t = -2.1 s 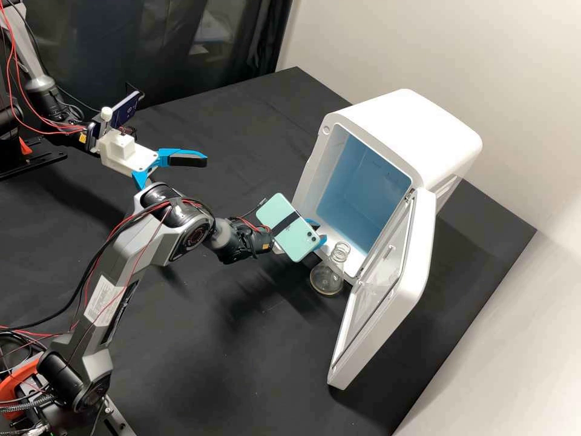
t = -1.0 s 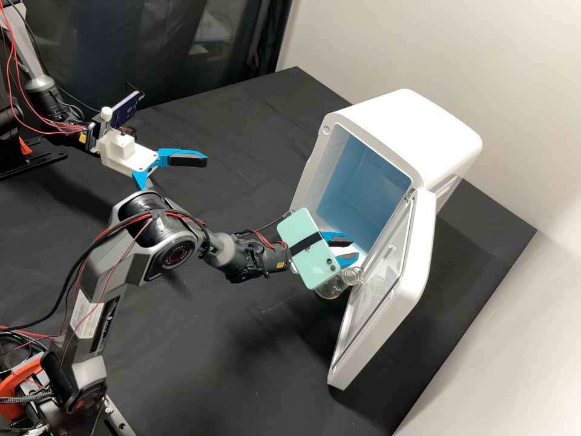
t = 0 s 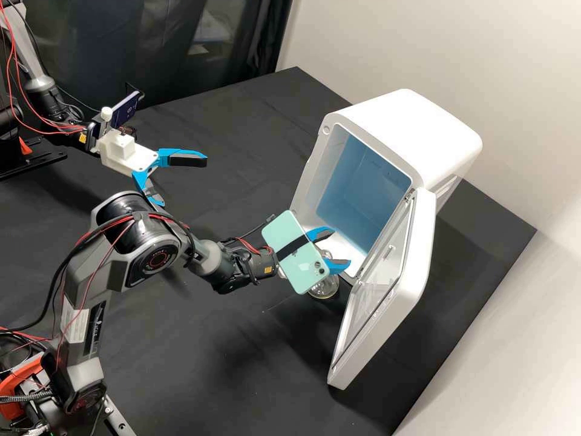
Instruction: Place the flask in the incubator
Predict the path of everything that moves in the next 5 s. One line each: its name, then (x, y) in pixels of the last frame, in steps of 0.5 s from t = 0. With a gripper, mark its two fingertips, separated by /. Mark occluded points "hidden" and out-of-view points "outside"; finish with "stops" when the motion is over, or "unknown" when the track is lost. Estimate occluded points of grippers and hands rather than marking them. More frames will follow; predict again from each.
clear glass flask: (325, 276) (326, 273) (326, 273) (326, 273) (326, 273) (326, 273) (325, 272) (325, 273) (325, 267) (329, 248) (339, 224)
right gripper: (334, 231)/(350, 262) (314, 237)/(339, 280) (316, 240)/(345, 292) (321, 239)/(350, 295) (323, 240)/(350, 294) (325, 244)/(350, 291) (327, 249)/(348, 286) (328, 252)/(347, 285) (329, 245)/(348, 279) (333, 223)/(354, 258) (343, 199)/(364, 233)

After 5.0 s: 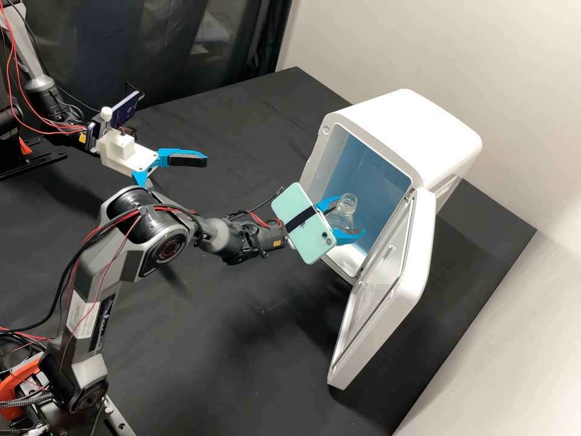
clear glass flask: (340, 223) (343, 223) (345, 210) (348, 207) (351, 206) (345, 207) (333, 209) (327, 212) (326, 217) (327, 220) (338, 223)
right gripper: (343, 198)/(365, 232) (347, 202)/(365, 233) (349, 187)/(367, 219) (353, 185)/(371, 216) (357, 185)/(374, 216) (351, 186)/(368, 217) (338, 188)/(354, 218) (331, 193)/(348, 222) (331, 197)/(347, 226) (333, 201)/(349, 230) (343, 206)/(359, 234)

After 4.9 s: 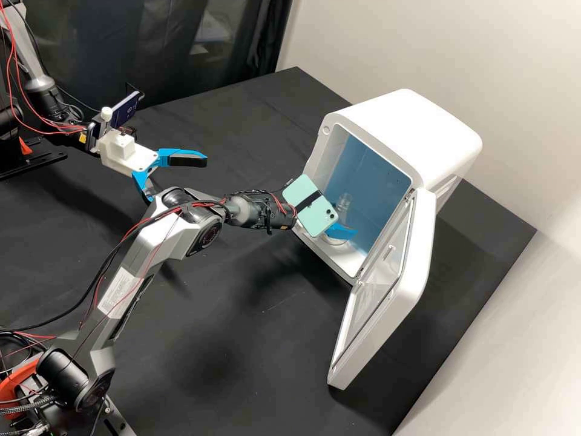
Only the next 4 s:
clear glass flask: (336, 223) (351, 227) (354, 229) stops
right gripper: (340, 205)/(356, 233) (357, 211)/(373, 239) (360, 213)/(377, 240) (360, 216)/(375, 243) (349, 209)/(370, 254) (347, 210)/(369, 256) (346, 212)/(369, 259) (338, 220)/(364, 267) (324, 226)/(356, 278)

